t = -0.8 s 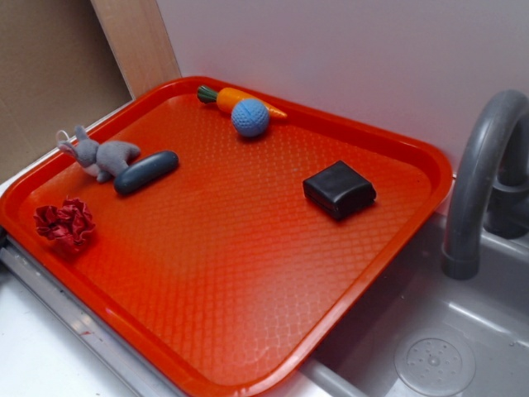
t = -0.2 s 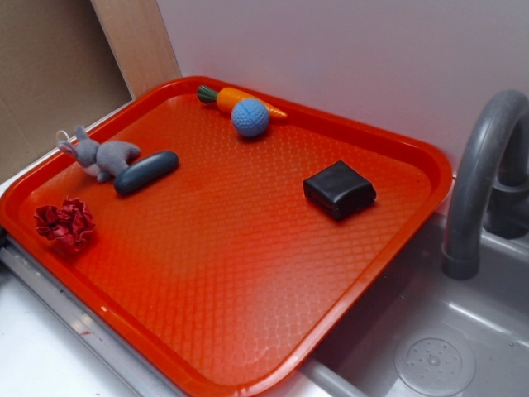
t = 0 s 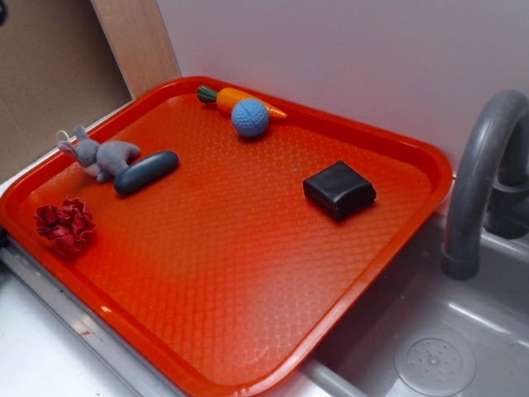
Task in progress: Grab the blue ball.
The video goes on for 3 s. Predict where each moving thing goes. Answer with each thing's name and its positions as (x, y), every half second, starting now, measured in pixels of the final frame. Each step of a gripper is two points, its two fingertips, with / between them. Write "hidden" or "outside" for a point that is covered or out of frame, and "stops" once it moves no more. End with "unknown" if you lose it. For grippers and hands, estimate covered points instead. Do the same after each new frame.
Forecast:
blue dimpled ball: (250, 117) (250, 117) (250, 117) (250, 117) (251, 119) (217, 92) (183, 63)
robot's right gripper: outside (83, 45)/(123, 51) (170, 85)/(209, 85) (225, 110)/(262, 106) (242, 125)/(275, 128) (218, 100)/(243, 107) (148, 47)/(171, 49)

